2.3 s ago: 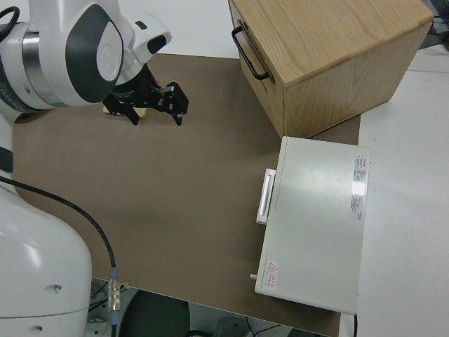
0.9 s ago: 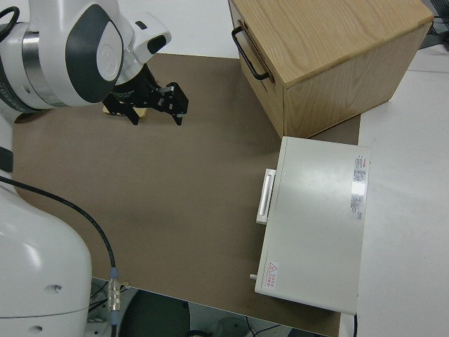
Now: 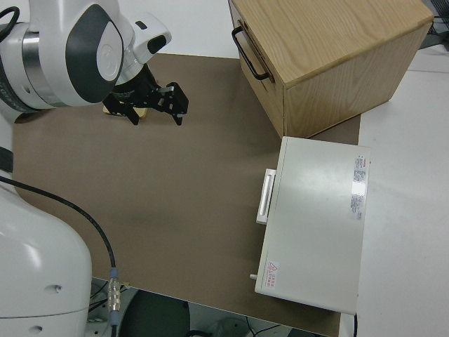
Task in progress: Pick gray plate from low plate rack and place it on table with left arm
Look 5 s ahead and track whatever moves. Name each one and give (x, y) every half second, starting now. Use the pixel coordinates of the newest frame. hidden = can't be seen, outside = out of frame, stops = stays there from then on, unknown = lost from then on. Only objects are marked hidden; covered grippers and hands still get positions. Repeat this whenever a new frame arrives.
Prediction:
gray plate: hidden hidden hidden hidden hidden hidden hidden (16, 180) (20, 181) (26, 185) (27, 185)

